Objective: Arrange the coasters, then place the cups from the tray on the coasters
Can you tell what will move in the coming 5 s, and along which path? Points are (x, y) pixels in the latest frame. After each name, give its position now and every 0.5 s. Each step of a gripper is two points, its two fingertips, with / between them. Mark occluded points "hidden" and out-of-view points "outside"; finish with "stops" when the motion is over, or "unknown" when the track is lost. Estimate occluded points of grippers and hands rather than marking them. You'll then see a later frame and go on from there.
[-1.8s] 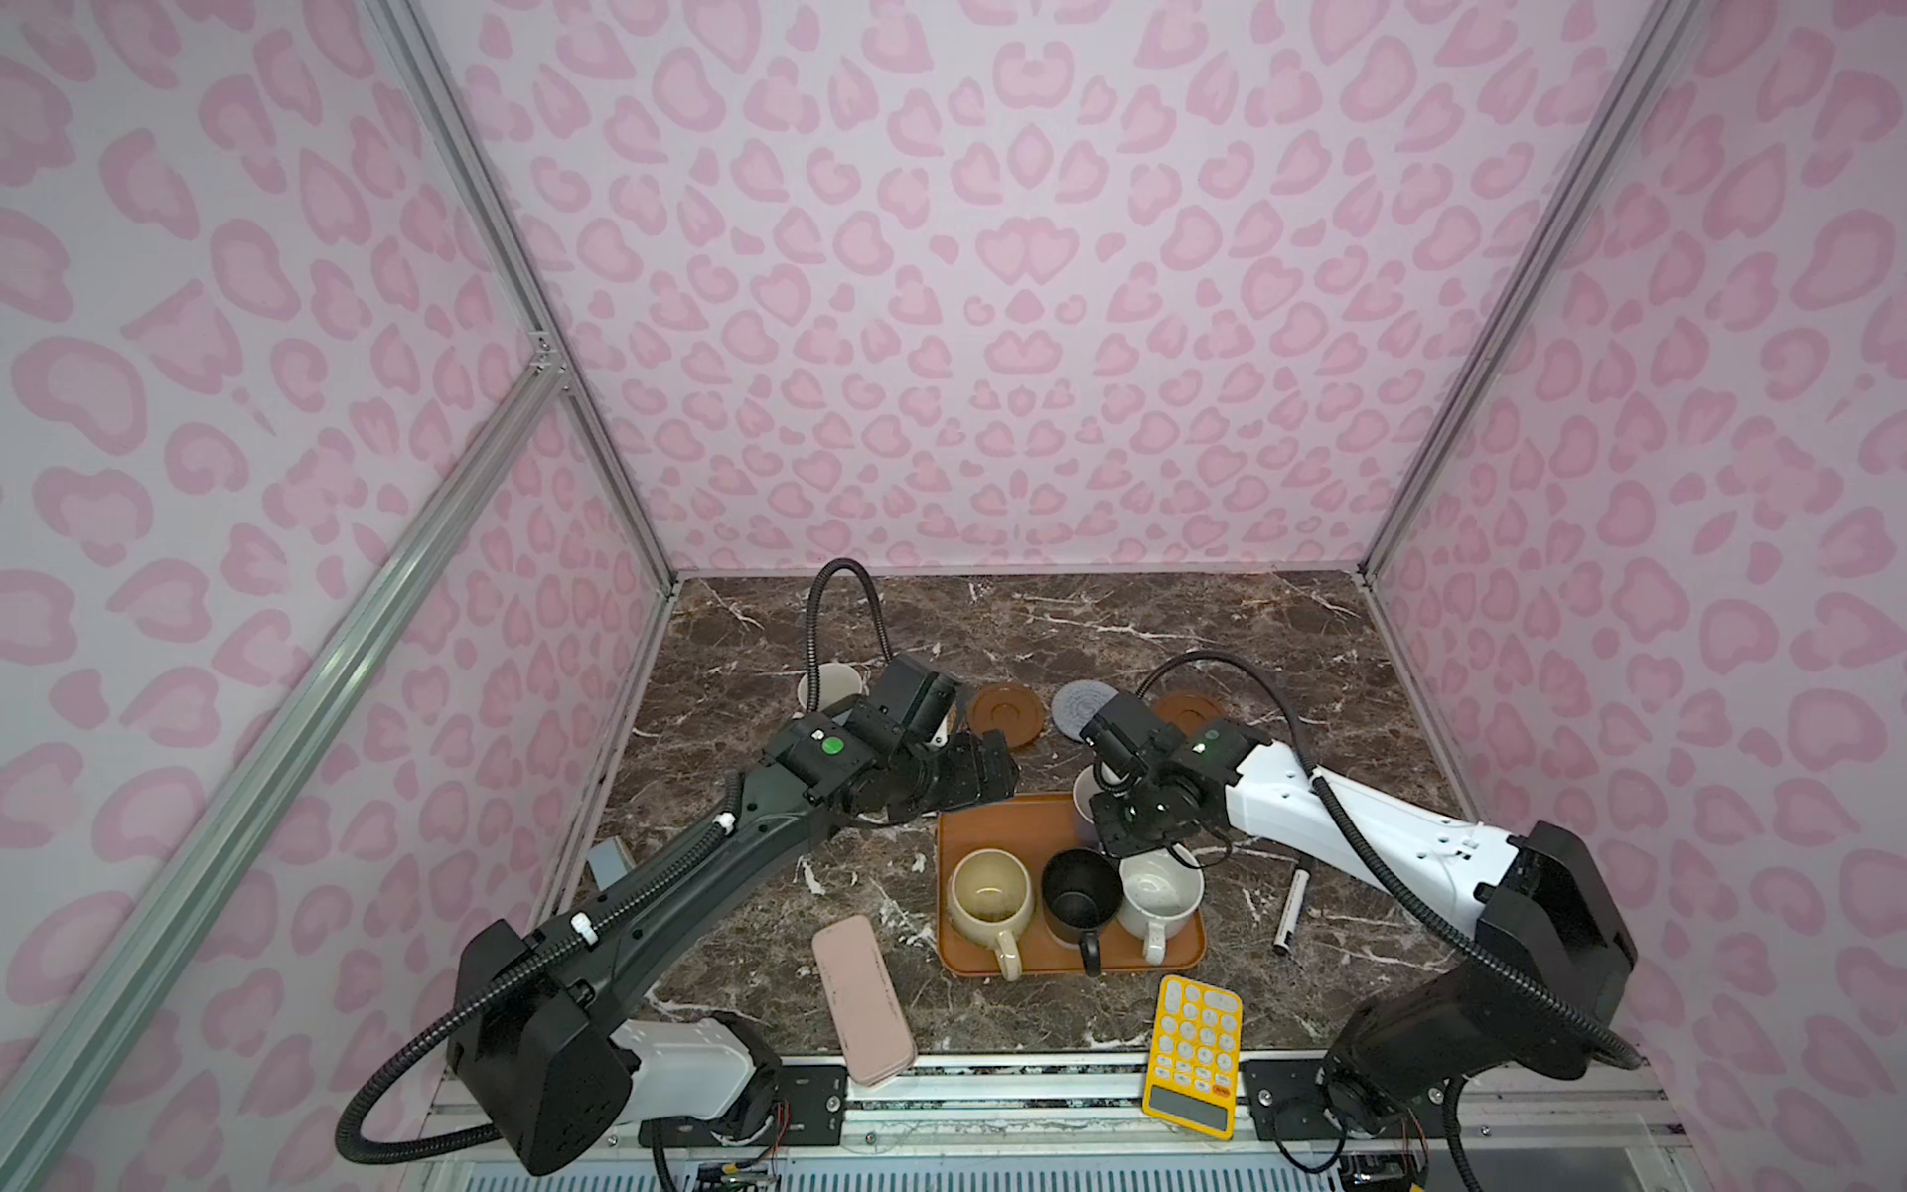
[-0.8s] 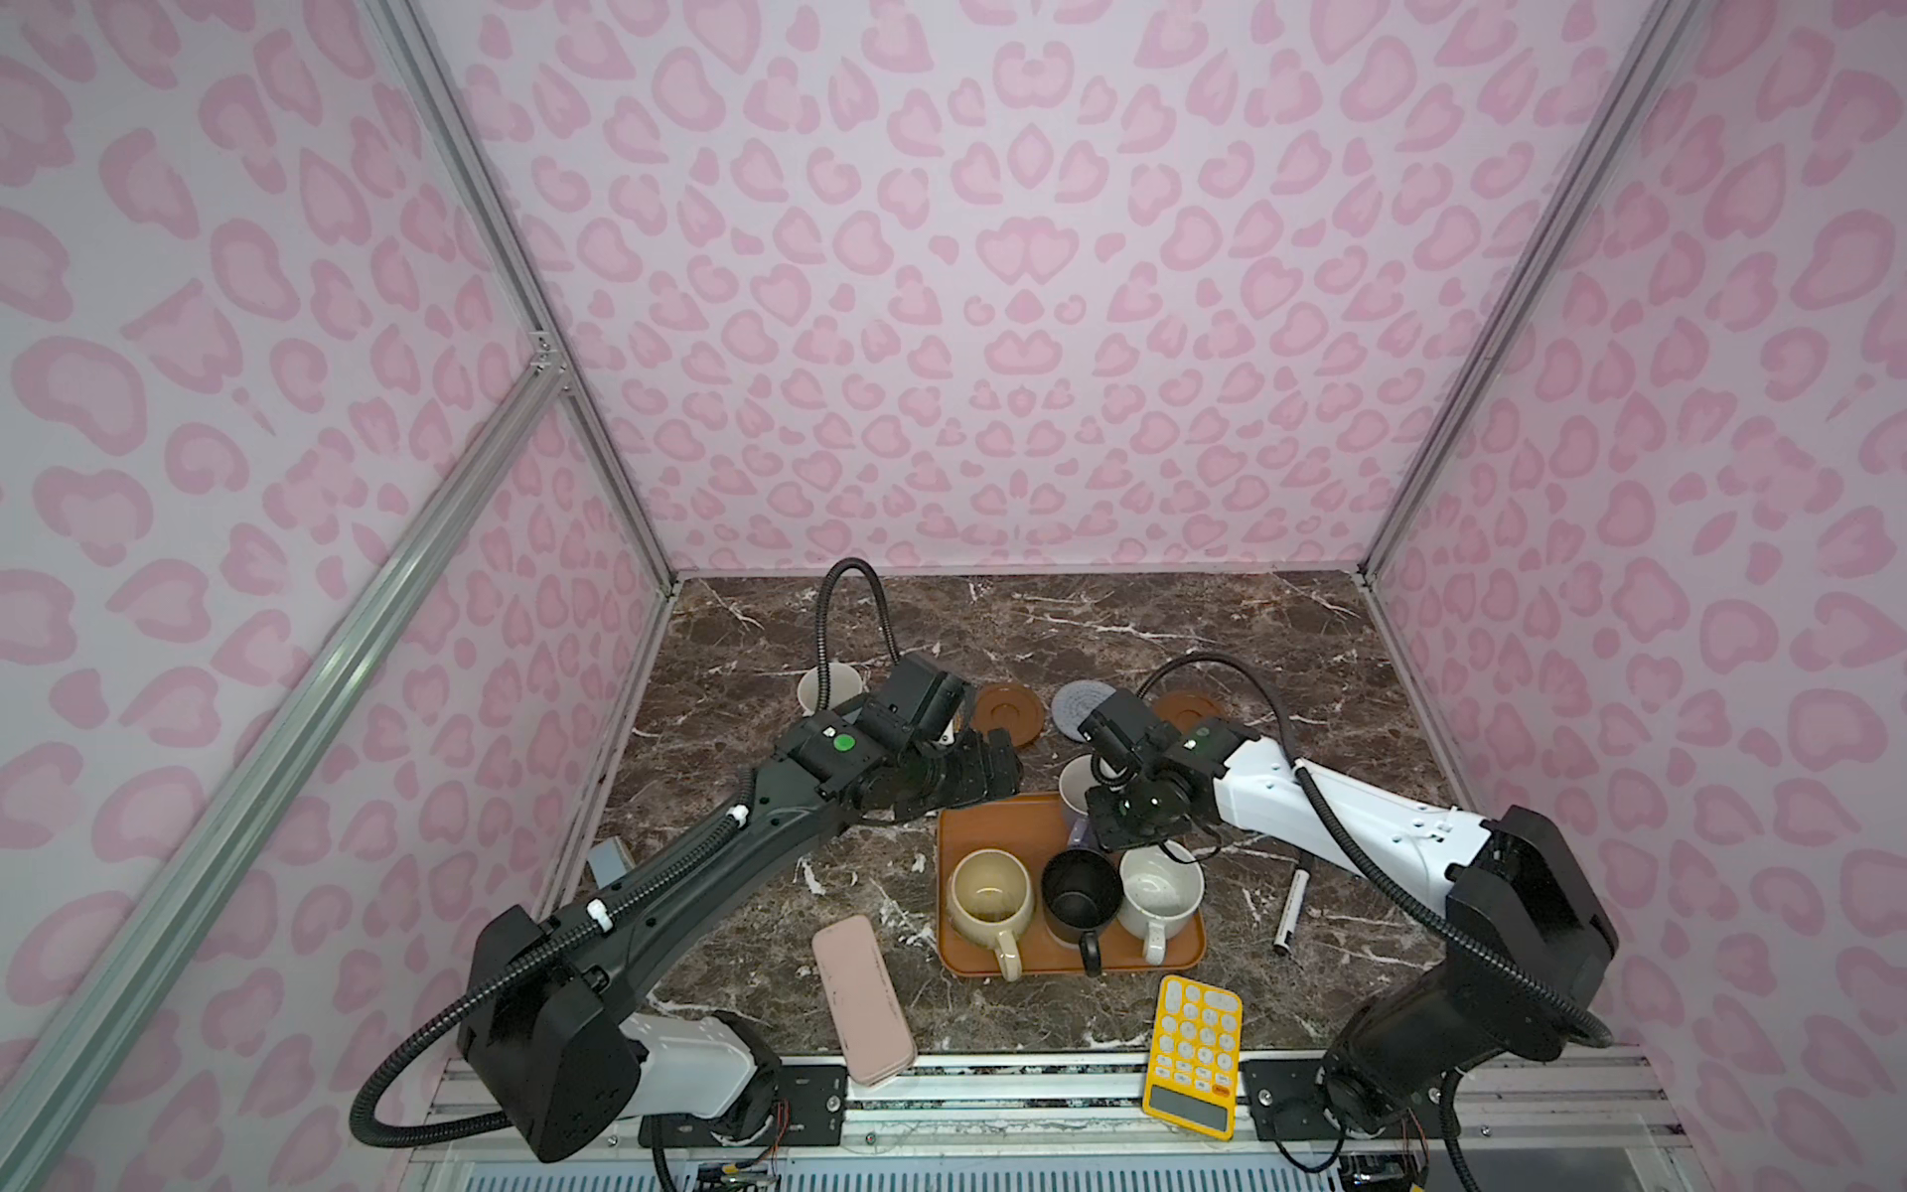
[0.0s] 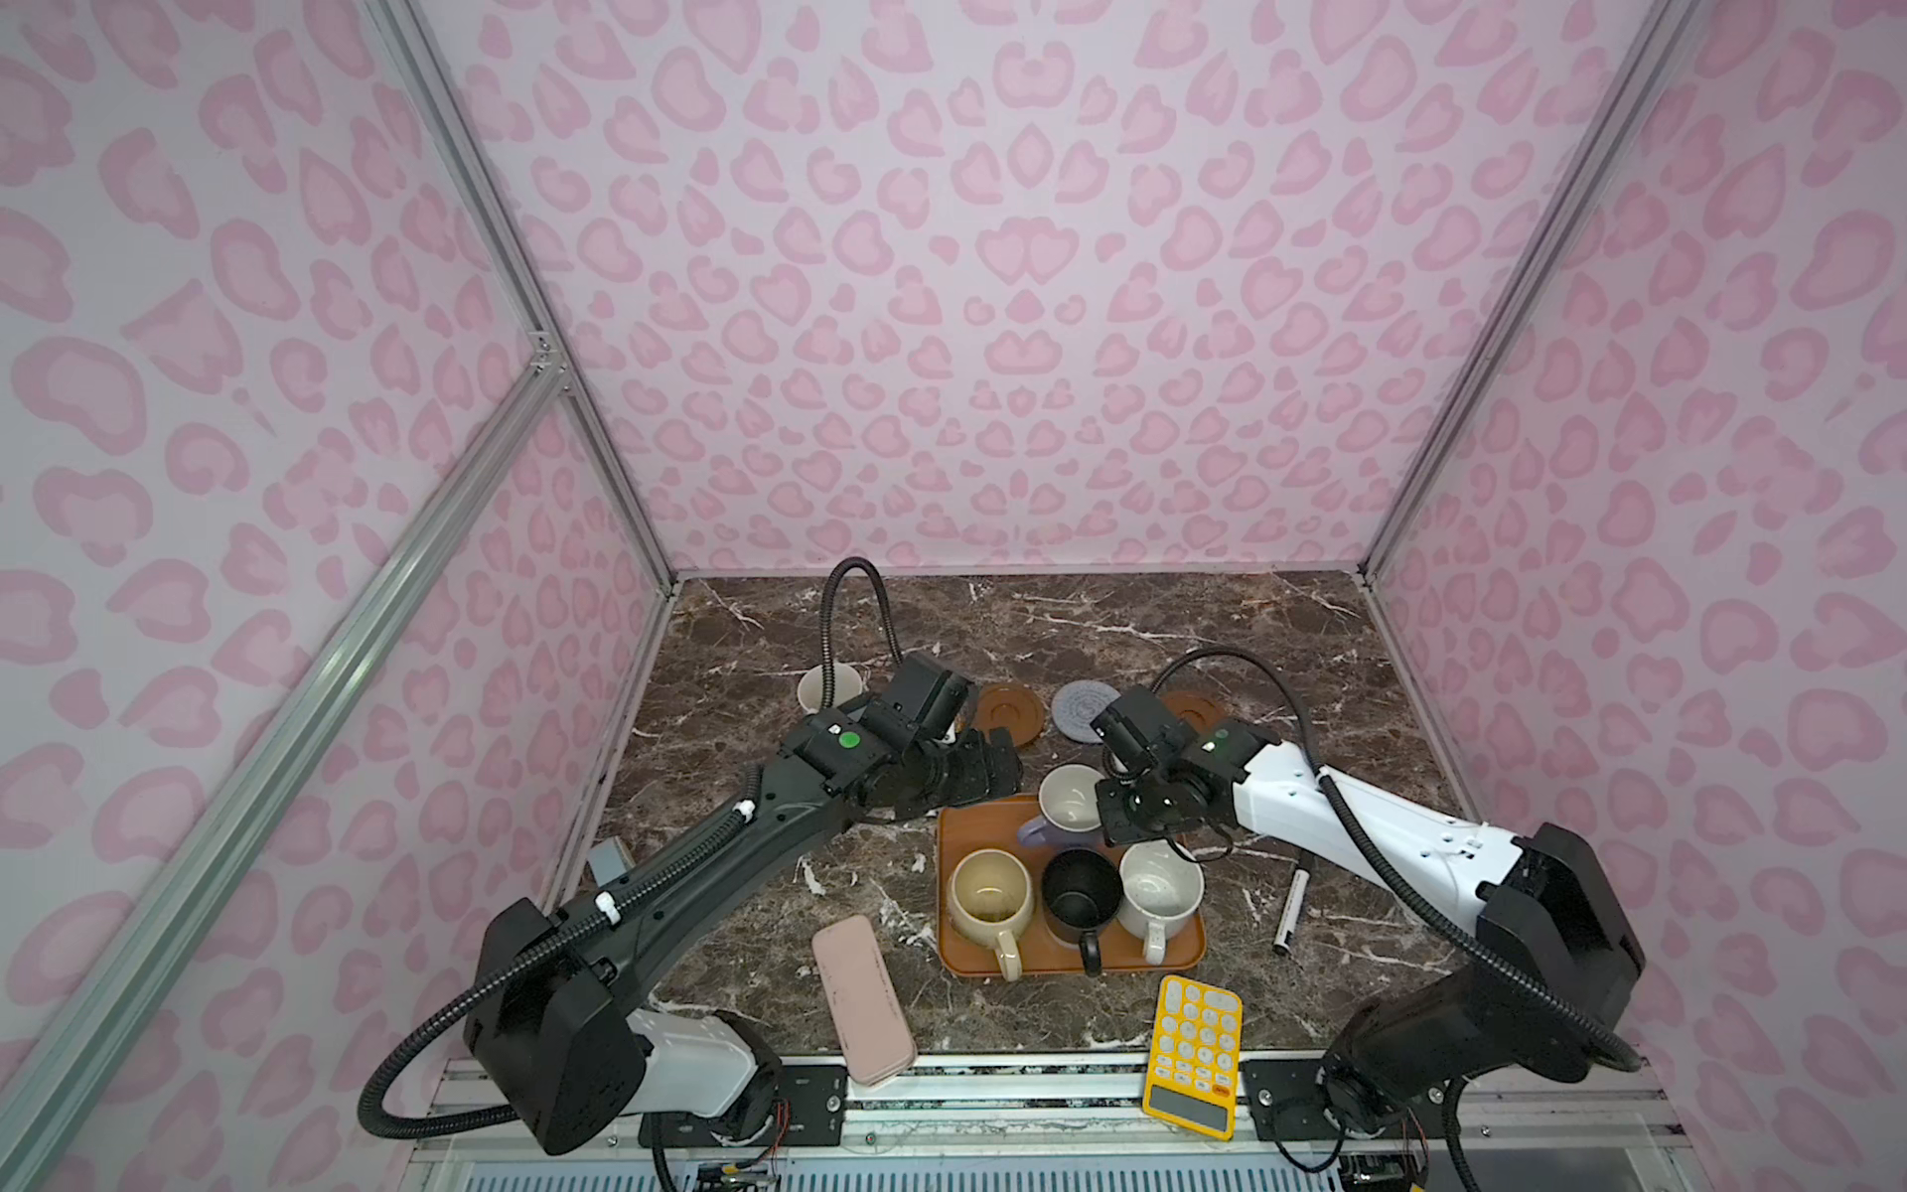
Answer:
robot's left gripper: (951, 786)/(1021, 767) (977, 773)/(1024, 780) (987, 768)/(1025, 773) (920, 755)/(962, 746) (916, 773)/(958, 762) (918, 771)/(962, 762) (913, 771)/(957, 764) (909, 771)/(953, 763) (904, 772)/(947, 763) (894, 774)/(950, 762) (883, 771)/(953, 754)
robot's right gripper: (1118, 822)/(1120, 821) (1113, 807)/(1132, 806) (1071, 817)/(1114, 816) (1010, 823)/(1050, 825) (1006, 824)/(1042, 831) (1026, 833)/(1057, 842) (1016, 828)/(1052, 837) (1035, 827)/(1064, 836) (1059, 834)/(1069, 837) (1061, 826)/(1071, 828) (1058, 815)/(1069, 816)

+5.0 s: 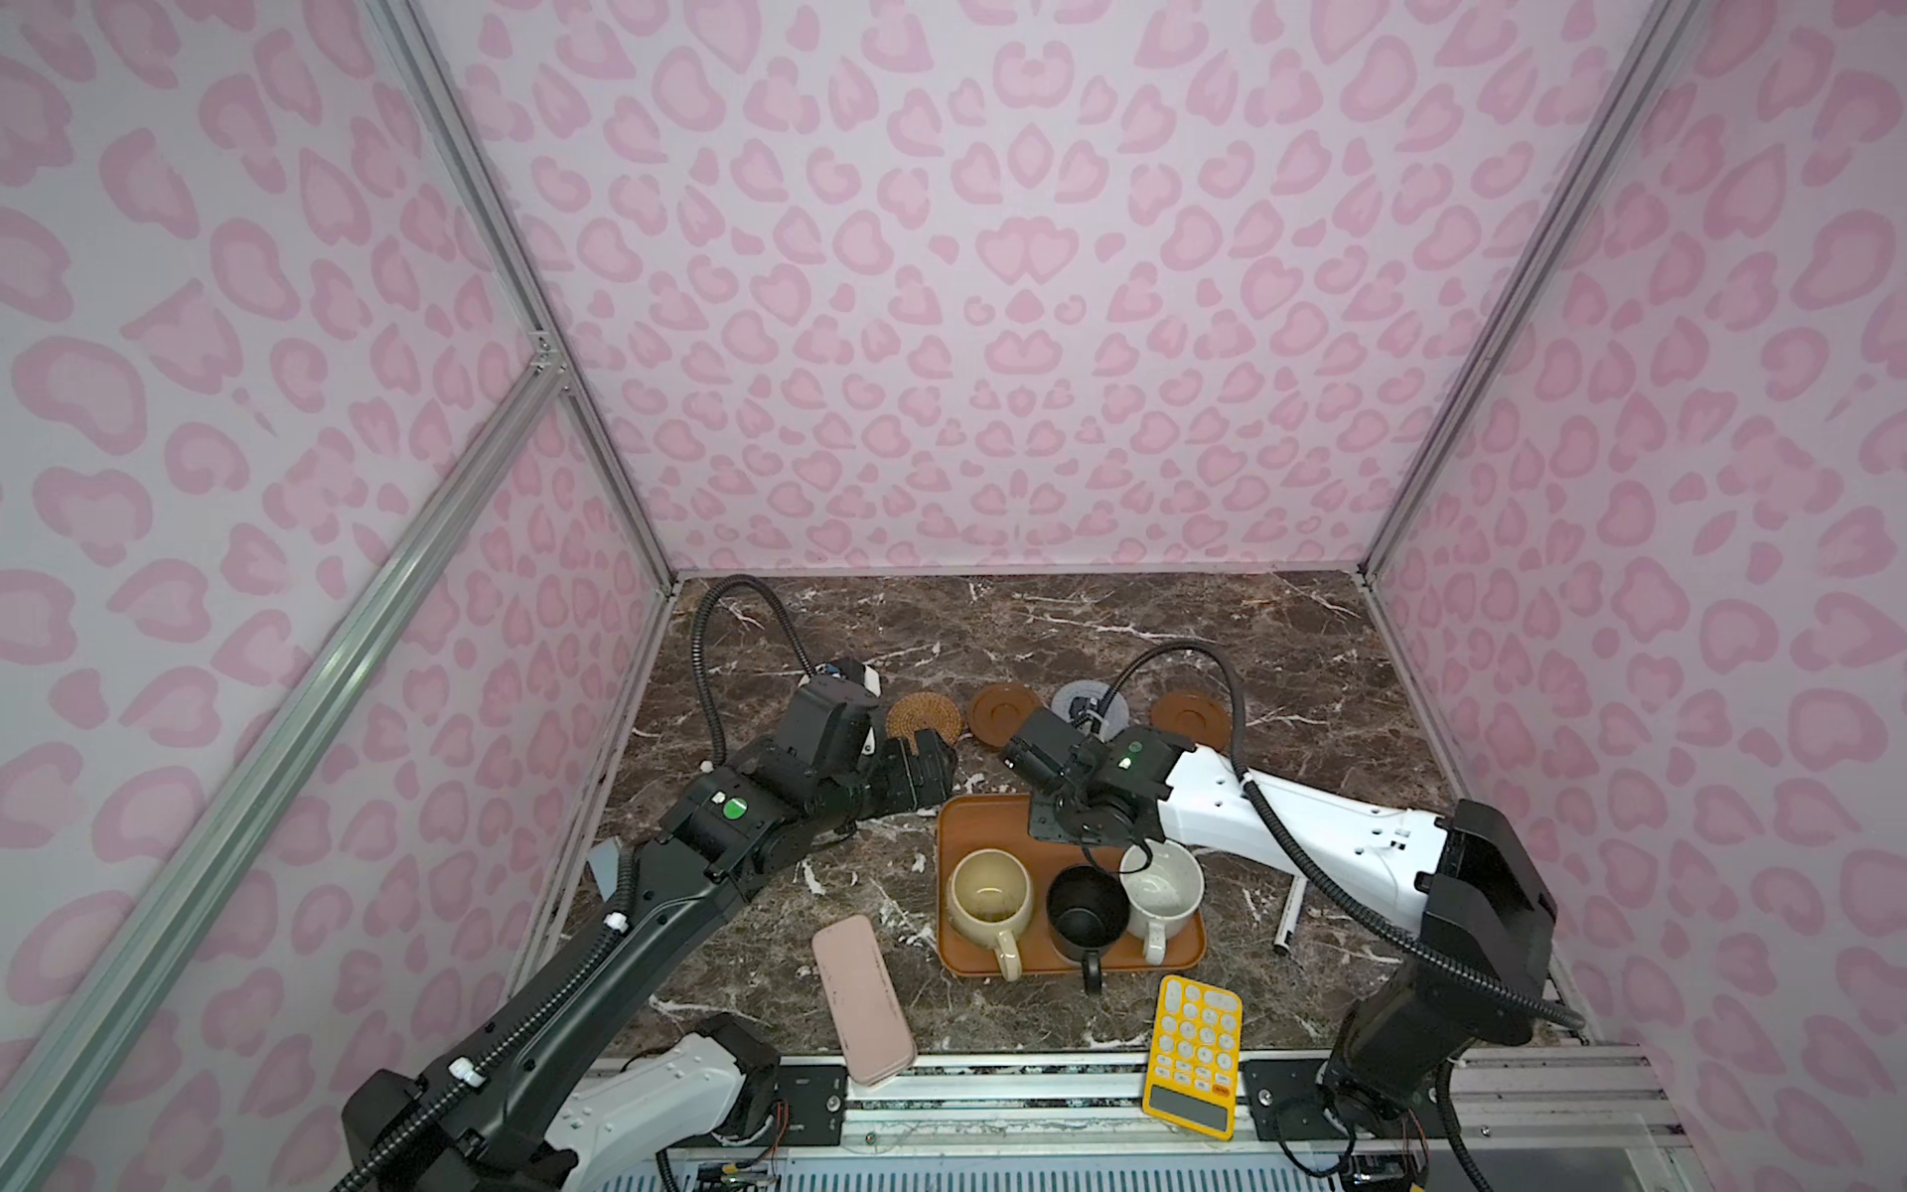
purple mug with white interior: hidden hidden (980, 701) (944, 692) (916, 689) (921, 701) stops
robot's left gripper: (882, 771)/(952, 753) (847, 751)/(914, 723) (820, 743)/(880, 706) (814, 747)/(872, 707) (811, 753)/(869, 713) (810, 759)/(868, 717) (808, 762)/(866, 720) (806, 761)/(863, 719) (800, 770)/(859, 727) (798, 788)/(859, 746) (853, 823)/(920, 792)
robot's right gripper: (1057, 814)/(1067, 815) (1032, 786)/(1041, 786) (966, 739)/(975, 739) (921, 725)/(929, 724) (908, 729)/(916, 730) (912, 735)/(920, 736) (909, 736)/(920, 737) (894, 733)/(935, 737) (889, 712)/(959, 711) (943, 711)/(1017, 703) (1034, 710)/(1110, 699)

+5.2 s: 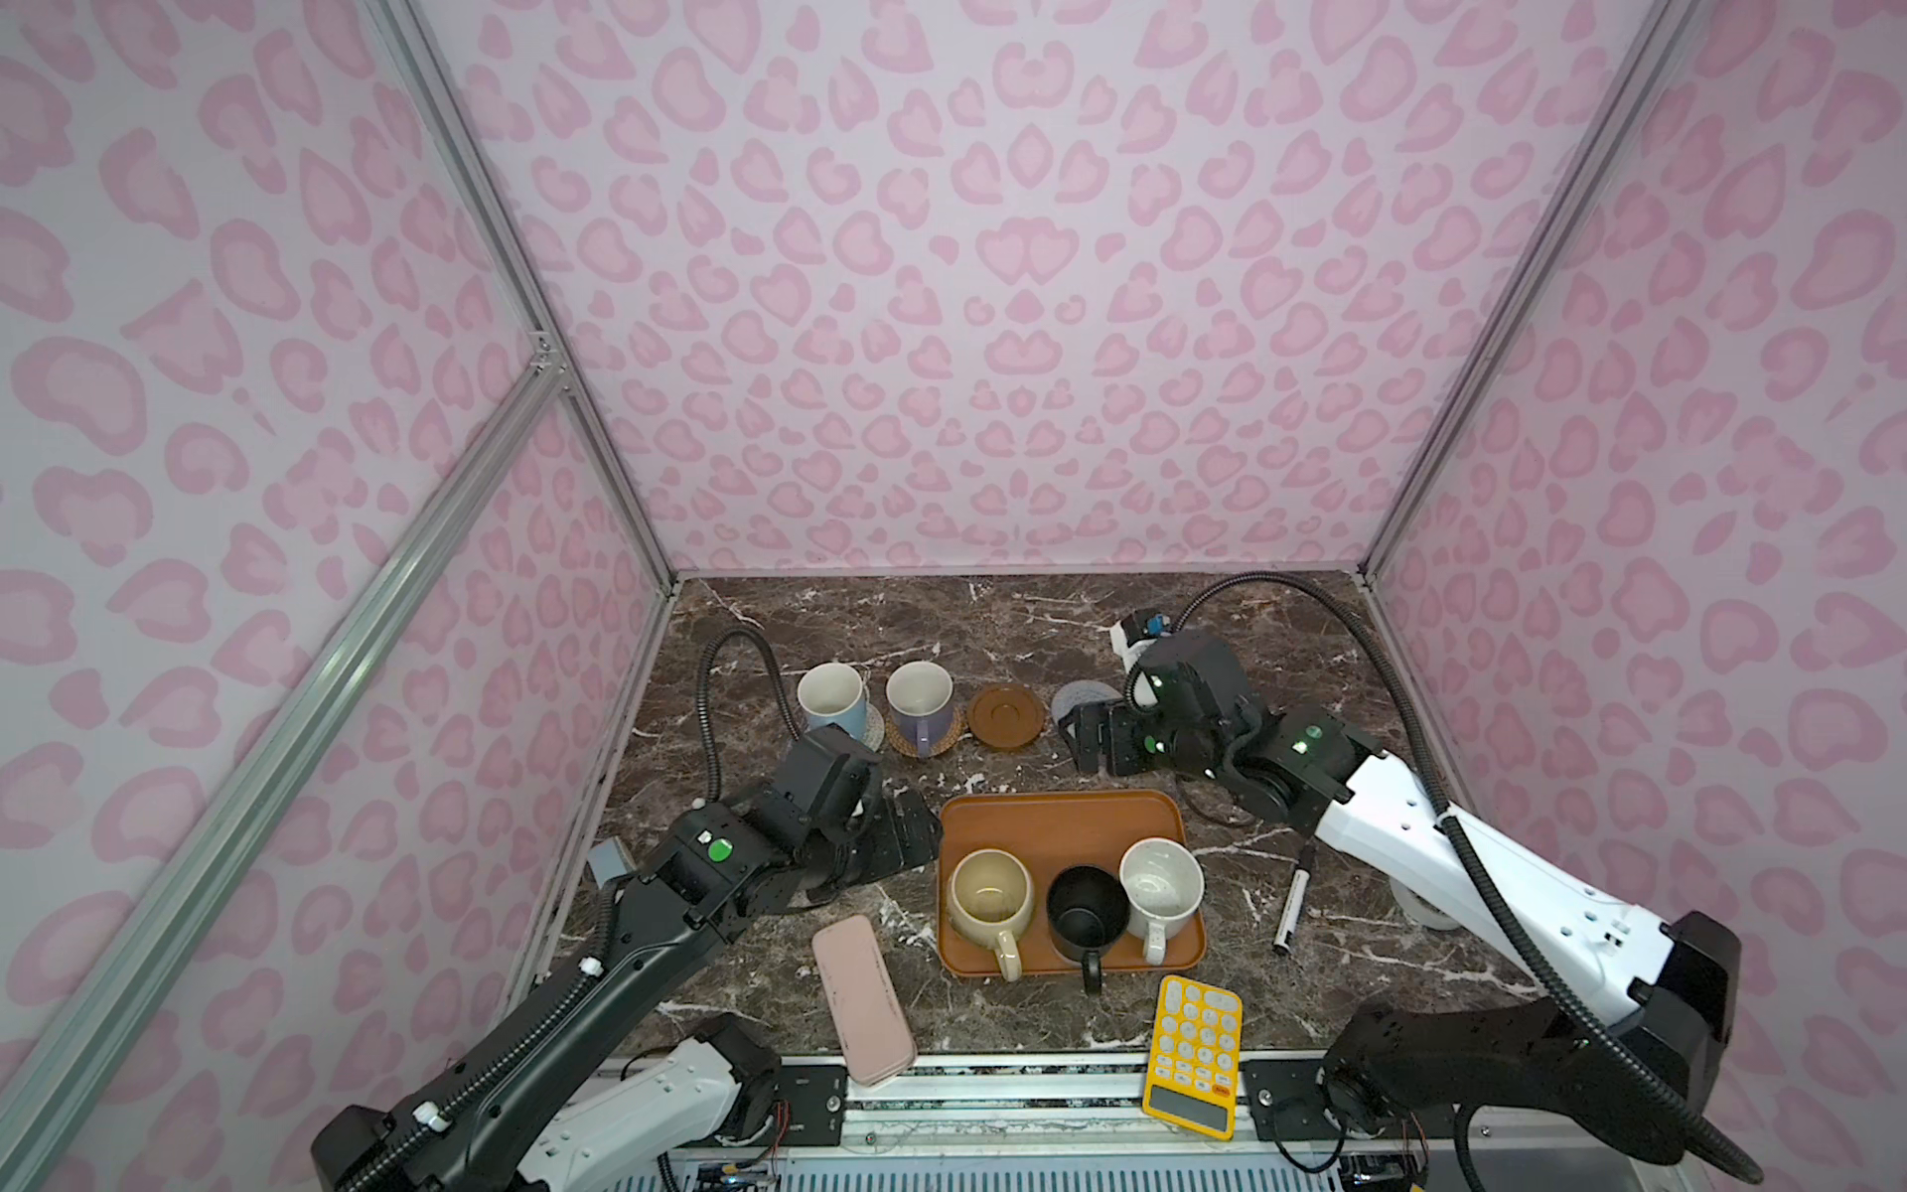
robot's left gripper: (871, 852)/(941, 825) (933, 912)/(1012, 909) (948, 927)/(1030, 928) (963, 934)/(1013, 935) (977, 935)/(996, 936) (981, 935)/(988, 935) (980, 924)/(992, 924) (983, 906)/(996, 906) (987, 832)/(1000, 832) (1009, 762)/(1021, 761) (1013, 716)/(1024, 714)
robot's right gripper: (1063, 724)/(1138, 713) (1105, 749)/(1174, 748) (1112, 759)/(1181, 756) (1108, 771)/(1177, 767) (1106, 771)/(1172, 766) (1103, 776)/(1167, 772) (1089, 780)/(1152, 772) (1083, 775)/(1144, 767) (1083, 753)/(1139, 750) (1113, 737)/(1172, 744) (1147, 725)/(1206, 739)

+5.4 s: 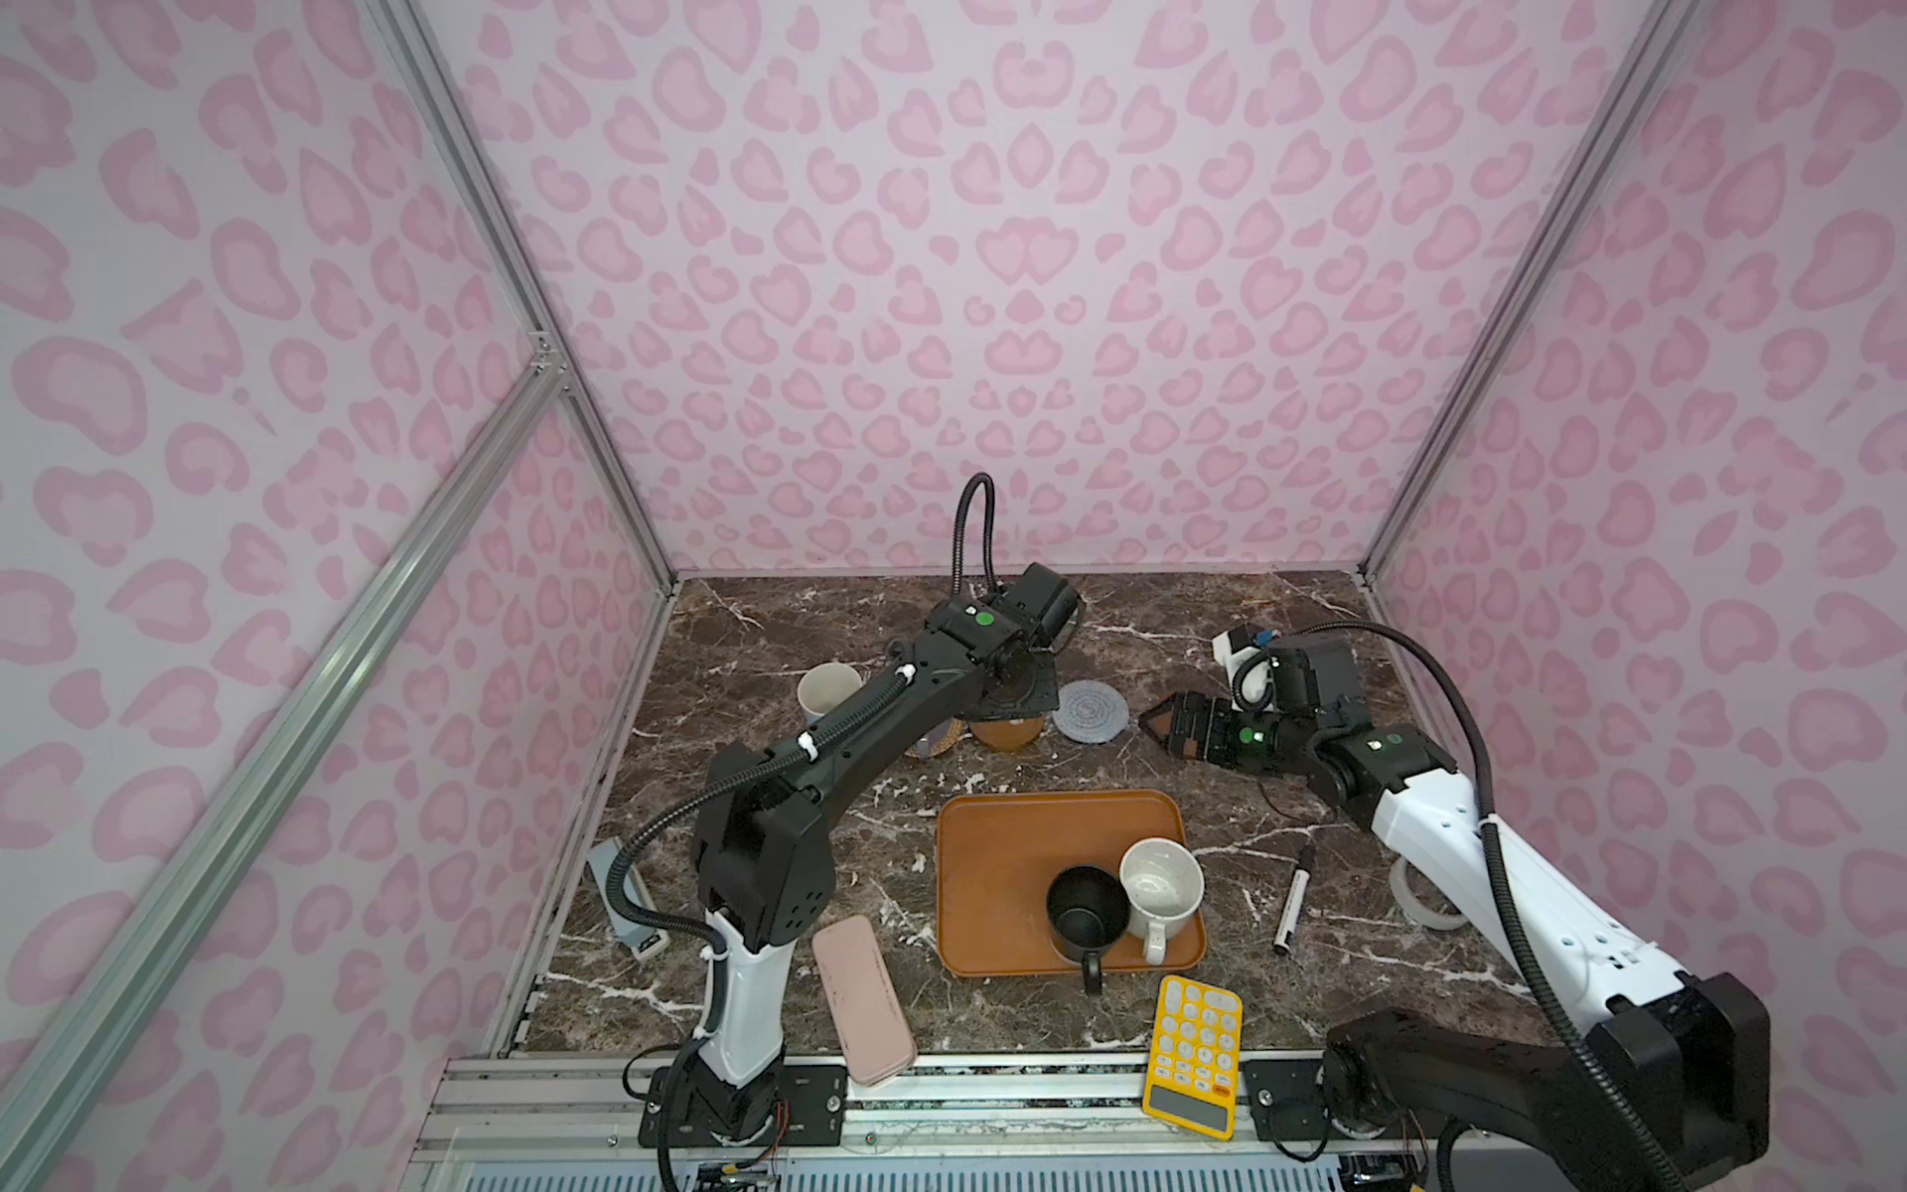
robot's left gripper: (1015, 697)/(1026, 695) (1015, 688)/(1026, 686) (1012, 718)/(1022, 715) (1013, 721)/(1023, 719) (1010, 732)/(1024, 728) (996, 727)/(1041, 716) (995, 701)/(1066, 684) (976, 732)/(1049, 716) (969, 762)/(1040, 744) (961, 817)/(1029, 795) (965, 851)/(1033, 827)
robot's right gripper: (1140, 721)/(1198, 736) (1125, 722)/(1178, 737) (1122, 727)/(1175, 742) (1126, 733)/(1179, 746) (1126, 737)/(1179, 750) (1128, 741)/(1181, 754) (1131, 736)/(1188, 747) (1140, 743)/(1200, 749) (1102, 813)/(1153, 796) (1101, 911)/(1128, 894) (1089, 978)/(1109, 963)

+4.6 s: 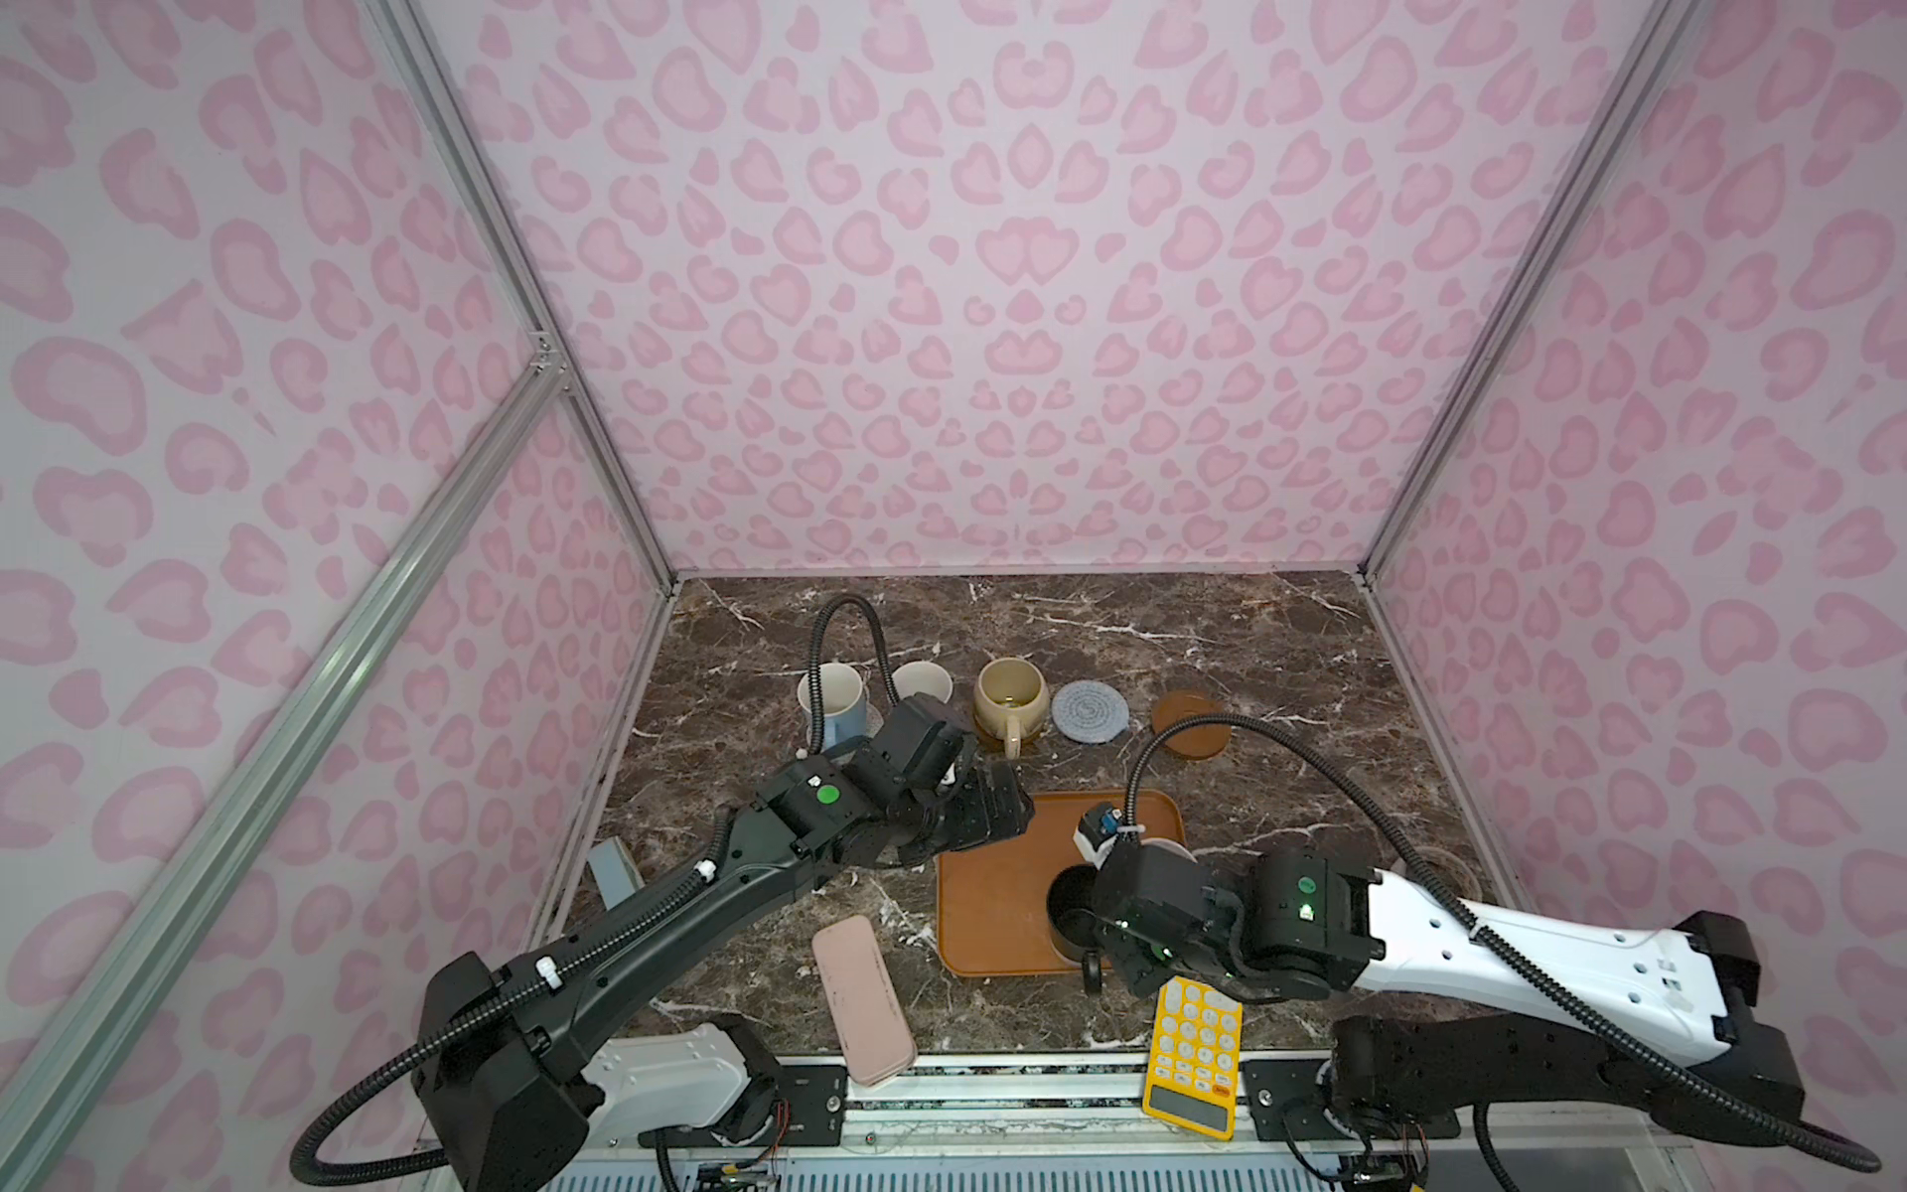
black mug: (1088, 915) (1088, 915) (1085, 910) (1083, 903) (1079, 897) (1078, 897) (1069, 891) (1064, 885) (1064, 876) (1075, 849) (1100, 814)
robot's left gripper: (964, 828)/(1032, 806) (957, 860)/(1024, 834) (943, 867)/(1009, 835) (939, 864)/(1005, 832) (934, 858)/(999, 826) (932, 858)/(998, 825) (932, 856)/(997, 824) (928, 854)/(994, 820) (928, 842)/(994, 808) (928, 834)/(994, 800) (937, 823)/(1004, 791)
robot's right gripper: (1098, 937)/(1122, 920) (1088, 987)/(1112, 970) (1085, 971)/(1115, 956) (1095, 954)/(1114, 944) (1091, 944)/(1111, 935) (1088, 945)/(1112, 933) (1092, 937)/(1098, 934) (1083, 932)/(1091, 927) (1082, 925)/(1091, 920) (1088, 902)/(1098, 897) (1116, 860)/(1125, 857)

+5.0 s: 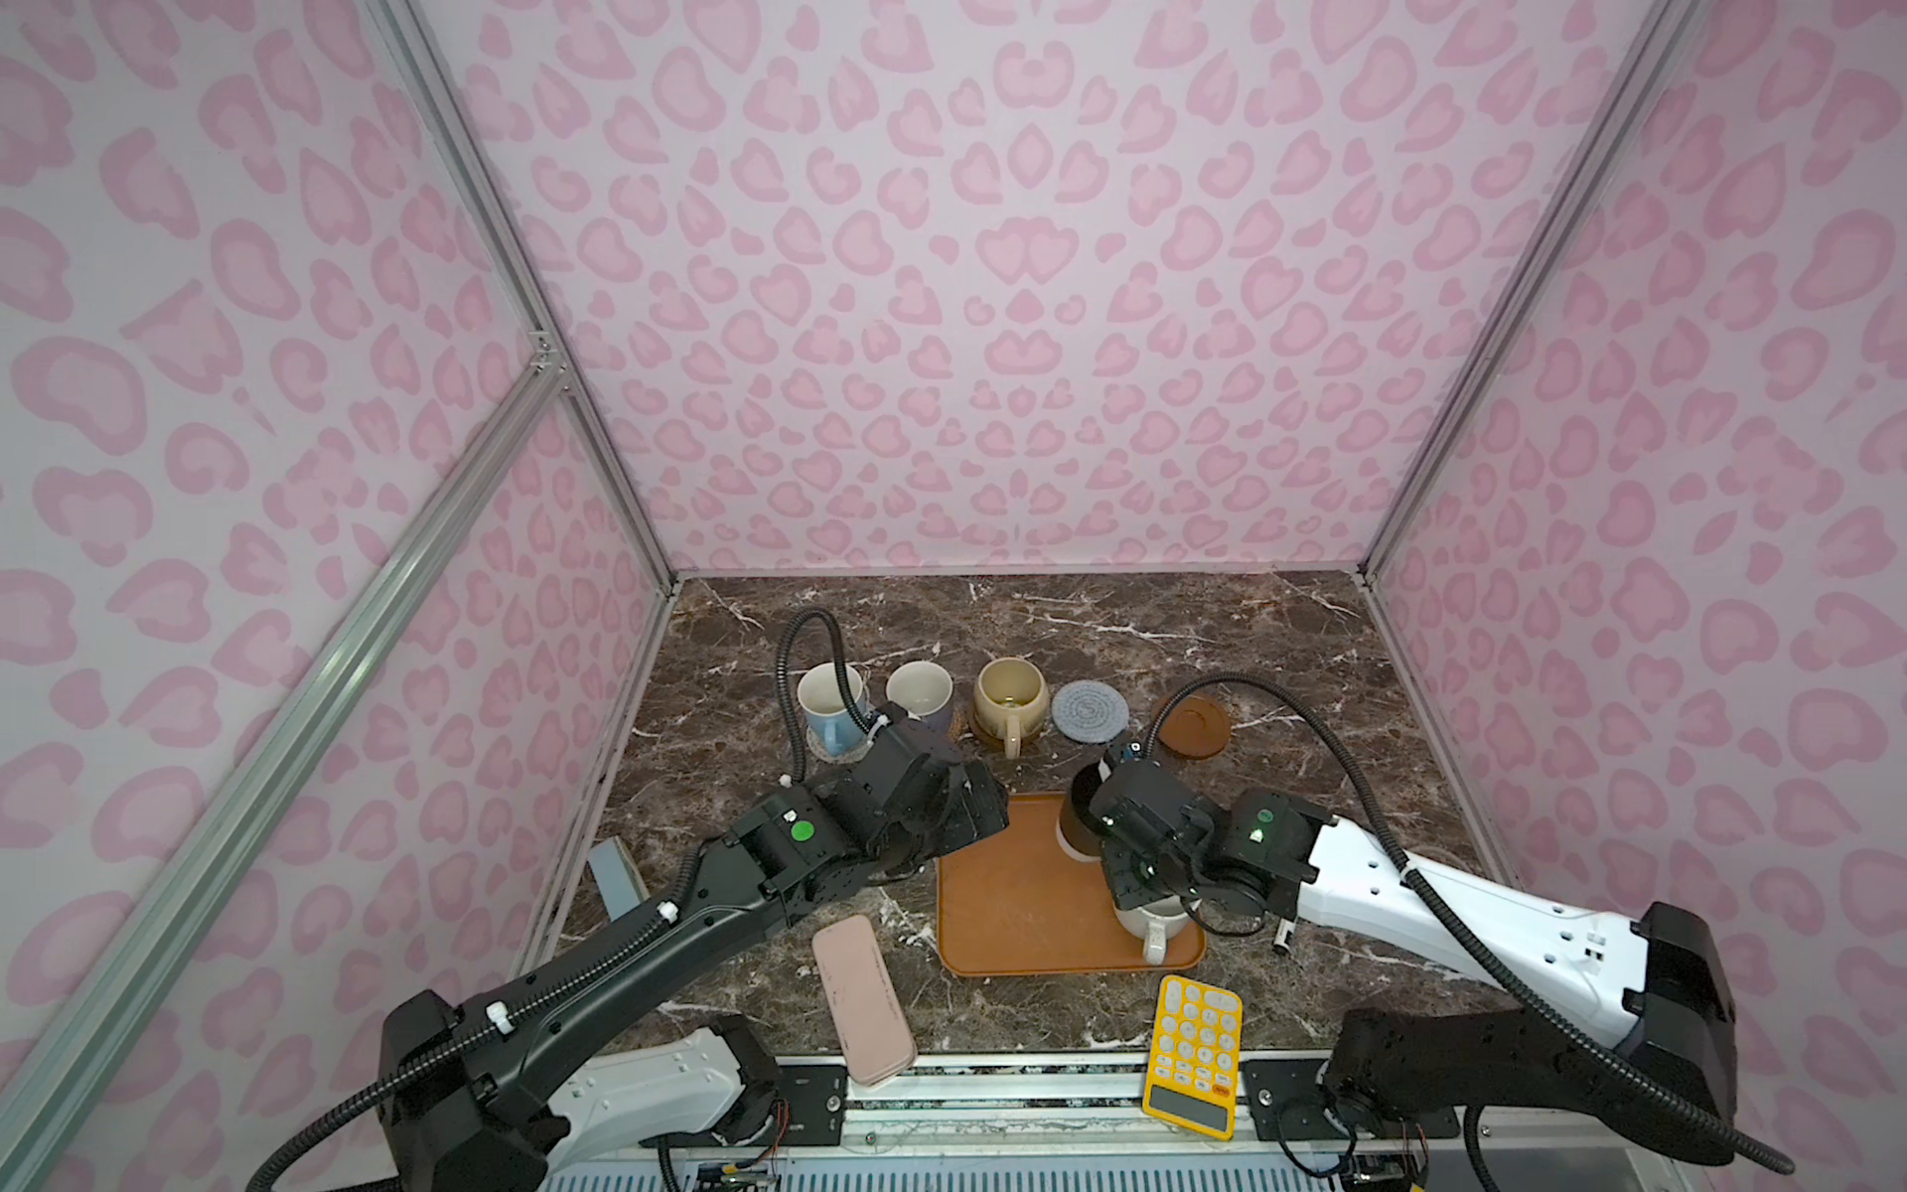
black mug: (1100, 814) (1147, 751) (1159, 703) (1134, 693) (1111, 679) stops
robot's left gripper: (937, 823)/(1004, 791) (973, 796)/(1039, 767) (993, 775)/(1058, 746) (998, 751)/(1062, 722) (996, 757)/(1060, 728) (994, 769)/(1057, 739) (989, 771)/(1052, 740) (965, 779)/(1028, 747) stops
robot's right gripper: (1116, 860)/(1125, 857) (1160, 799)/(1169, 798) (1166, 745)/(1176, 744) (1143, 731)/(1152, 730) (1119, 705)/(1127, 704) (1107, 708)/(1115, 706) (1102, 720)/(1119, 718) (1083, 721)/(1134, 717) (1086, 711)/(1155, 709) (1081, 716)/(1123, 716) (1078, 704)/(1129, 704)

